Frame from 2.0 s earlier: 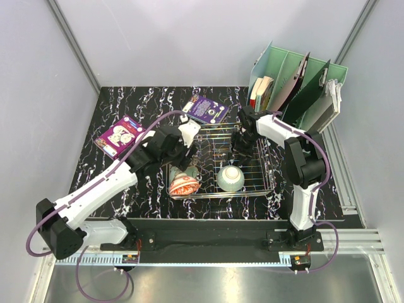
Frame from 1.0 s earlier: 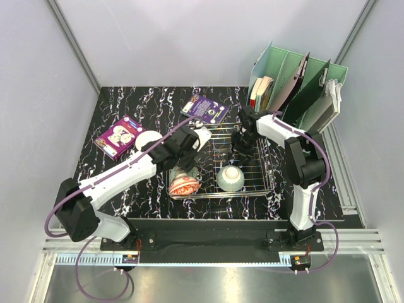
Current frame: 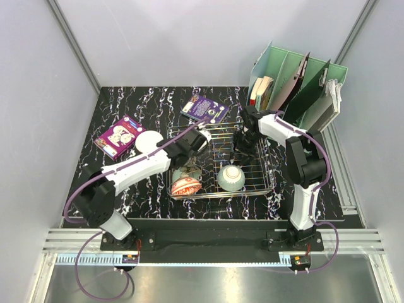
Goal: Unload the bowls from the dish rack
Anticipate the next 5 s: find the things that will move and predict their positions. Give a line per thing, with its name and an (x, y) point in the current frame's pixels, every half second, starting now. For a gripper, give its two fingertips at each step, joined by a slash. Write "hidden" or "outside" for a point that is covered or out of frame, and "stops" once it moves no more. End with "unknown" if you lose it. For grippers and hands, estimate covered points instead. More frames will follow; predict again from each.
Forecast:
brown patterned bowl: (187, 164) (187, 157) (187, 156) (188, 153) (188, 143) (186, 132) (159, 126) (144, 140) (142, 163) (146, 172) (148, 173)
plain green bowl: (186, 175) (185, 165) (185, 165) (184, 163) stops
orange and white bowl: (186, 186) (184, 176) (183, 175) (183, 173) stops
wire dish rack: (220, 160) (218, 153) stops
robot's left gripper: (176, 153)/(179, 156) (175, 143)/(178, 145) (175, 142)/(178, 145) (175, 135)/(177, 137) (179, 125)/(180, 126) (175, 123)/(176, 123) (142, 123)/(143, 123) (125, 143)/(126, 143) (128, 174)/(129, 174) (133, 180)/(134, 180) (135, 179)/(136, 179)
robot's right gripper: (229, 161)/(240, 166) (232, 164)/(239, 167) (236, 167)/(236, 167) stops

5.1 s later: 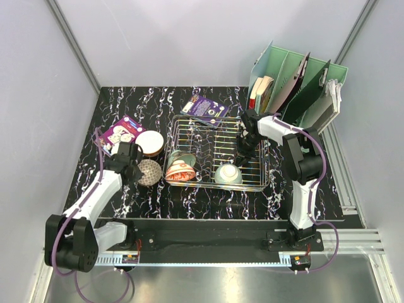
robot's left gripper: (135, 179)/(136, 179) (131, 180)/(136, 177) (122, 169)/(132, 163) (125, 147)/(139, 144) (164, 141)/(176, 147) (180, 151)/(190, 159) (175, 150)/(185, 158) (177, 153)/(178, 154) (175, 151)/(176, 152) (179, 152)/(180, 153) (182, 145)/(183, 146)
robot's right gripper: (234, 168)/(236, 168) (232, 167)/(238, 169) (232, 166)/(243, 169) (236, 165)/(248, 168) (233, 160)/(246, 164) (233, 161)/(246, 166) (233, 163)/(246, 167) (233, 164)/(245, 169) (236, 170)/(242, 172) (238, 172)/(243, 174) (240, 173)/(245, 174)

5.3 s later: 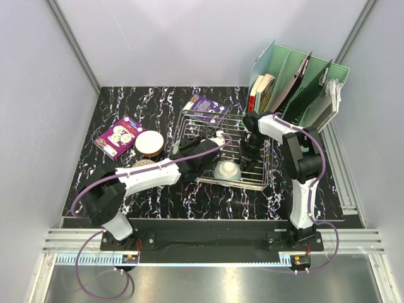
plain green bowl: (183, 151) (184, 148) (184, 148) (191, 144) (191, 139) (187, 132) (175, 127) (152, 137) (139, 161) (141, 171) (145, 167)
pale green bowl with white foot: (227, 172) (227, 172) (227, 175) (224, 181) (223, 182) (221, 182) stops
wire dish rack: (222, 150) (223, 150) (223, 153) (220, 158) (220, 159) stops
robot's left gripper: (184, 141)/(185, 142) (186, 140)/(186, 141) (185, 140)/(186, 141) (189, 139)/(189, 140) (185, 135)/(186, 136) (181, 125)/(181, 125) (164, 116)/(165, 117) (126, 136)/(128, 136) (122, 174)/(123, 173) (126, 176)/(127, 175) (132, 174)/(133, 173)
robot's right gripper: (240, 173)/(245, 174) (241, 174)/(241, 174) (241, 179)/(241, 179) (239, 187)/(239, 187) (238, 187)/(239, 187) (235, 185)/(246, 186) (235, 180)/(251, 181) (241, 170)/(259, 172) (241, 156)/(260, 161) stops

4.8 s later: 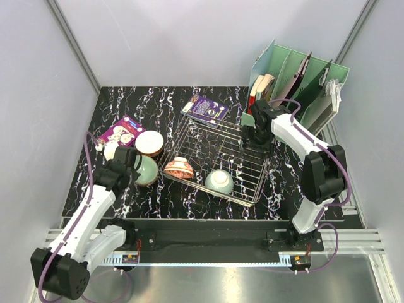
robot's left gripper: (129, 176)/(130, 175) (133, 175)/(134, 174) (134, 176)/(135, 175) (129, 180)/(138, 173) (132, 178)/(135, 177) (128, 181)/(137, 175) (117, 146)/(128, 140) (143, 136)/(156, 138) (150, 138)/(163, 144) (150, 154)/(164, 161) (160, 147)/(172, 153)
robot's right gripper: (241, 157)/(260, 161) (242, 158)/(260, 163) (242, 159)/(261, 163) (242, 160)/(260, 164) (241, 160)/(260, 164) (241, 160)/(260, 164) (241, 164)/(259, 168) (241, 168)/(259, 173) (242, 161)/(259, 165) (238, 153)/(254, 156) (237, 149)/(254, 152)

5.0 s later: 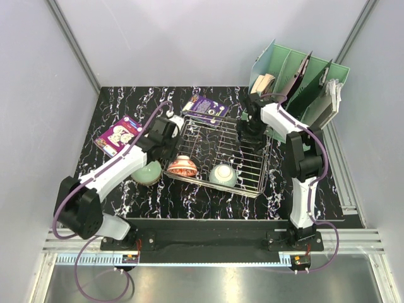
orange and white bowl: (182, 166) (182, 166) (183, 168) (187, 173) (187, 173) (187, 173) (187, 173) (187, 173) hidden hidden (193, 176)
pale green bowl with white foot: (223, 176) (223, 176) (224, 177) (227, 179) (228, 179) (228, 179) (228, 179) (228, 179) (228, 179) (233, 179) (239, 178)
wire dish rack: (220, 154) (220, 154) (220, 155) (222, 156) (222, 157) (222, 157) (222, 157) (222, 157) (222, 157) (226, 156) (231, 156)
robot's left gripper: (159, 148)/(172, 154) (165, 147)/(174, 150) (168, 155)/(170, 156) (169, 163)/(172, 164) (153, 141)/(168, 146) (170, 157)/(182, 167) (175, 172)/(185, 185) (174, 172)/(184, 185) (176, 169)/(187, 181) (179, 170)/(183, 175) (180, 172)/(182, 173)
robot's right gripper: (238, 150)/(254, 153) (237, 148)/(254, 152) (237, 148)/(254, 151) (235, 148)/(251, 152) (235, 145)/(251, 150) (235, 144)/(252, 151) (237, 152)/(254, 159) (237, 153)/(253, 161) (236, 153)/(252, 161) (235, 154)/(252, 161) (234, 160)/(249, 167)

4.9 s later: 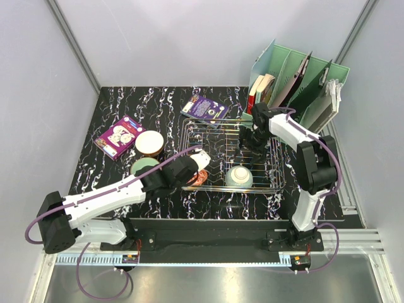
orange and white bowl: (193, 176) (193, 175) (193, 175) (196, 177) (199, 179) (199, 179) (199, 179) (199, 179) (199, 179) (200, 179) (203, 179)
pale green bowl with white foot: (239, 178) (239, 179) (239, 179) (241, 181) (244, 182) (244, 182) (244, 182) (244, 182) (245, 183) stops
wire dish rack: (231, 156) (231, 157) (232, 157) (233, 159) (235, 160) (235, 160) (235, 160) (235, 160) (236, 161) stops
robot's left gripper: (180, 172)/(182, 174) (179, 168)/(180, 170) (181, 167)/(181, 167) (183, 166)/(187, 170) (189, 169)/(189, 169) (185, 164)/(194, 171) (188, 160)/(196, 168) (194, 165)/(200, 173) (194, 169)/(194, 169) stops
robot's right gripper: (234, 158)/(250, 165) (232, 162)/(246, 169) (231, 162)/(246, 169) (231, 163)/(246, 170) stops

